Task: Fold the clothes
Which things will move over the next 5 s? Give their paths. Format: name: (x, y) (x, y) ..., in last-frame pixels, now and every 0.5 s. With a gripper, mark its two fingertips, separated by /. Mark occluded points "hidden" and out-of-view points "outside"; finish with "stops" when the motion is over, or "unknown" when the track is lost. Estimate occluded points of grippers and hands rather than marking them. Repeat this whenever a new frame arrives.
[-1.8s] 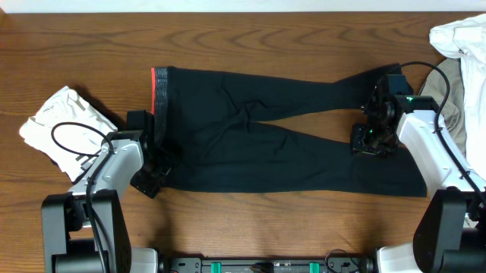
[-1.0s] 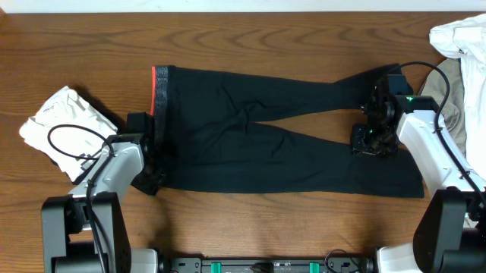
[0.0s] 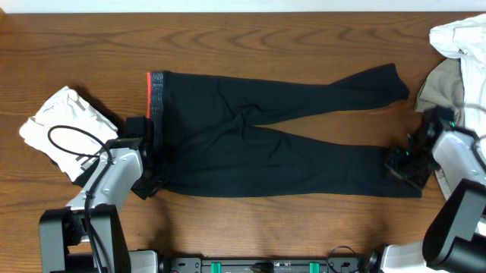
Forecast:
black leggings with red waistband: (263, 140) (263, 140) (263, 140) (260, 142) (256, 147) (253, 151) (260, 141) (268, 127) (265, 123) (264, 122) (262, 120)
robot's left gripper: (156, 188)/(161, 183) (156, 188)/(161, 183) (156, 189)/(161, 184) (156, 192)/(160, 188) (148, 190)/(151, 187) (140, 195)/(144, 192) (138, 161)/(142, 158) (141, 133)/(143, 132) (135, 130)/(137, 129) (138, 126)/(140, 125) (137, 122)/(138, 121)
robot's right gripper: (385, 177)/(392, 182) (410, 194)/(416, 204) (415, 191)/(419, 199) (415, 189)/(415, 189) (423, 182)/(423, 182) (452, 169)/(452, 169) (450, 142)/(450, 142) (437, 113)/(437, 113) (418, 89)/(418, 89) (408, 81)/(408, 81) (396, 75)/(396, 75)

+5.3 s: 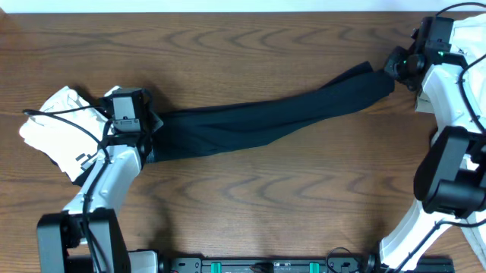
black leggings with red waistband: (260, 119) (258, 117) (254, 115) (251, 113) (251, 113) (251, 113) (251, 112) (251, 112) (252, 112) (255, 113) (265, 119)
robot's left gripper: (139, 117)/(139, 117) (138, 113)/(141, 110) (127, 126)/(155, 104) (132, 142)/(161, 122) (131, 142)/(158, 123) (128, 129)/(152, 115) (131, 132)/(153, 118) (135, 131)/(157, 117) (137, 124)/(160, 110) (139, 126)/(161, 112) (142, 134)/(164, 120)
robot's right gripper: (393, 68)/(393, 68) (386, 67)/(387, 67) (379, 65)/(388, 69) (379, 75)/(391, 80) (390, 82)/(403, 88) (389, 86)/(400, 91) (389, 88)/(399, 93) (389, 89)/(399, 94) (384, 93)/(397, 99) (385, 94)/(385, 94) (406, 120)/(406, 120)

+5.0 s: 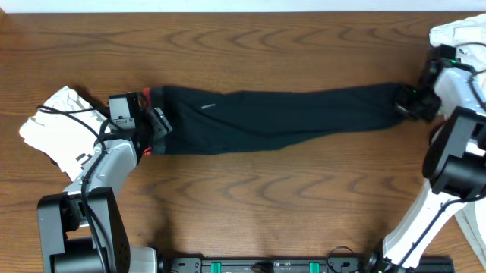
black leggings with red waistband: (265, 119) (273, 121) (273, 121) (273, 121) (273, 122) (273, 122) (272, 125) (271, 133) (270, 138) stops
robot's left gripper: (142, 134)/(164, 120) (151, 120)/(168, 109) (157, 124)/(173, 114) (166, 130)/(176, 123) (171, 133)/(176, 129) (174, 134)/(175, 133) (171, 141)/(172, 140) (165, 163)/(165, 163) (153, 176)/(158, 171) (149, 153)/(151, 151) (175, 124)/(175, 124)
robot's right gripper: (406, 120)/(406, 120) (414, 125)/(414, 125) stops

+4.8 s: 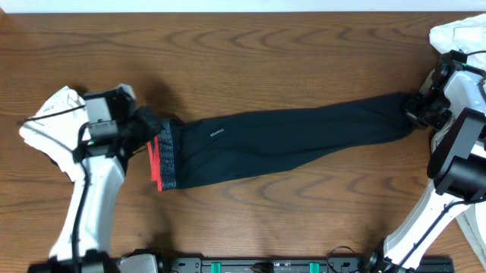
black leggings with red waistband: (270, 141) (270, 141) (270, 141) (273, 141) (281, 141) (274, 144) (265, 146) stops
robot's left gripper: (161, 118)/(162, 118) (165, 134)/(165, 134) (156, 141)/(156, 140) (160, 138)/(169, 130) (139, 162)/(149, 152) (137, 169)/(147, 159) (137, 173)/(148, 161) (137, 175)/(149, 161) (137, 175)/(149, 161) (137, 176)/(150, 161) (148, 174)/(171, 152)
robot's right gripper: (414, 127)/(414, 127) (414, 128)/(414, 128) (414, 128)/(414, 128) (417, 127)/(417, 127) (442, 105)/(442, 105) (371, 92)/(371, 92) (311, 109)/(311, 109) (295, 130)/(295, 130) (280, 138)/(286, 135) (272, 143)/(288, 135) (296, 127)/(314, 124)

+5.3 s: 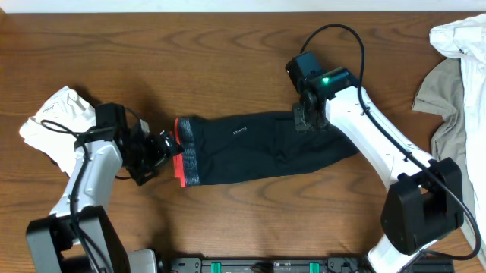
robot's left gripper: (158, 170)/(182, 150) (183, 175)/(203, 156) (192, 174)/(205, 162) (169, 180)/(186, 159) (191, 177)/(204, 154) (203, 188)/(213, 161) (199, 188)/(207, 159) (202, 178)/(206, 150) (184, 172)/(185, 147) (185, 171)/(187, 154) (176, 160)/(176, 159)

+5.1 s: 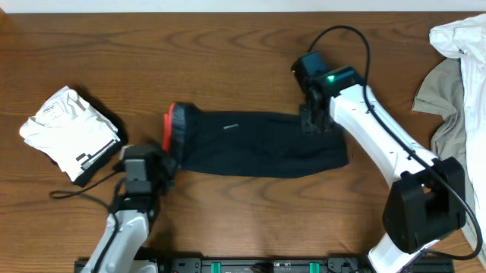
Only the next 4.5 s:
black leggings with red waistband: (254, 143) (252, 145) (251, 147) (257, 148) (263, 150) (268, 151) (270, 150) (272, 151) stops
robot's left gripper: (167, 157)/(167, 157) (145, 135)/(146, 134) (183, 120)/(184, 120) (230, 126)/(231, 126) (258, 129)/(259, 129) (277, 130)/(277, 130) (282, 127)/(283, 127) (309, 137)/(320, 139) (257, 125)/(268, 125) (229, 125)/(238, 125)
robot's right gripper: (313, 127)/(332, 126) (357, 125)/(376, 128) (371, 126)/(391, 132) (367, 126)/(387, 132) (364, 126)/(384, 132) (360, 136)/(379, 142) (357, 137)/(376, 143) (356, 137)/(375, 143) (344, 135)/(361, 138) (298, 135)/(305, 135)

